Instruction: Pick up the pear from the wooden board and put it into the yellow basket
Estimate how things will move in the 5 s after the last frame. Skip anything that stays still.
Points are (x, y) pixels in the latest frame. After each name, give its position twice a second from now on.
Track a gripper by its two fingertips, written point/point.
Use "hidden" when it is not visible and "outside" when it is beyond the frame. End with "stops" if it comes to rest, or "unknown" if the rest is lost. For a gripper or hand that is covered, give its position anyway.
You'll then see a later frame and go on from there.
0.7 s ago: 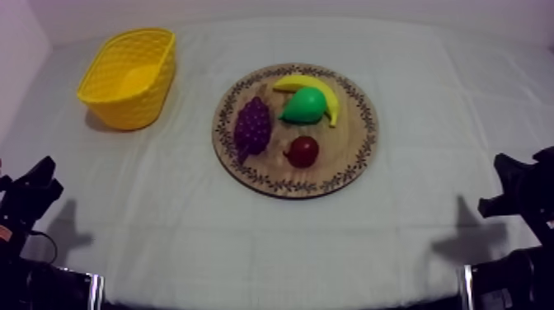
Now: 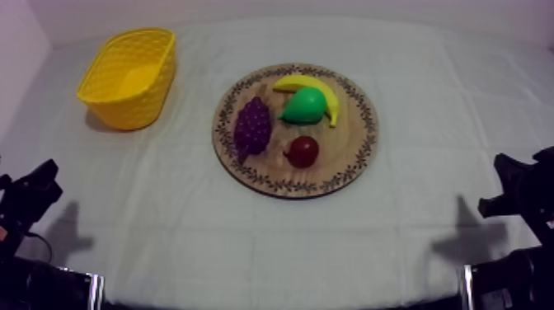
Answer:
green toy pear: (305, 106) (305, 106) (305, 106) (305, 106) (305, 106) (305, 106) (305, 106) (304, 106) (291, 94) (242, 81) (175, 72)
left gripper: (55, 165)/(50, 160) outside outside (303, 100)/(308, 92) (294, 105)/(306, 85) (293, 112)/(310, 84) (308, 117)/(304, 90) (314, 118)/(295, 95) (301, 102)/(281, 85) (254, 85)/(231, 75) (188, 72)/(163, 71)

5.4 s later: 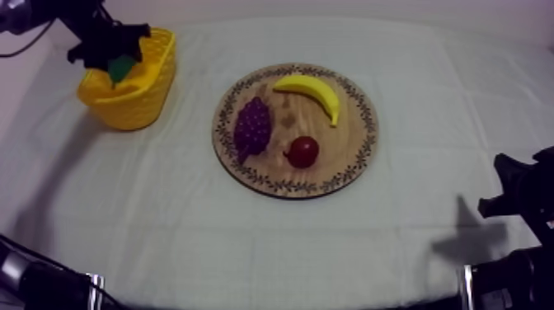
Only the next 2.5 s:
green toy pear: (122, 66) (140, 72) (149, 73) stops
left gripper: (136, 62)/(109, 68) (153, 66)/(124, 76) (145, 66)/(128, 73) (115, 90)/(108, 90) (77, 131)/(72, 126) (55, 156)/(51, 148)

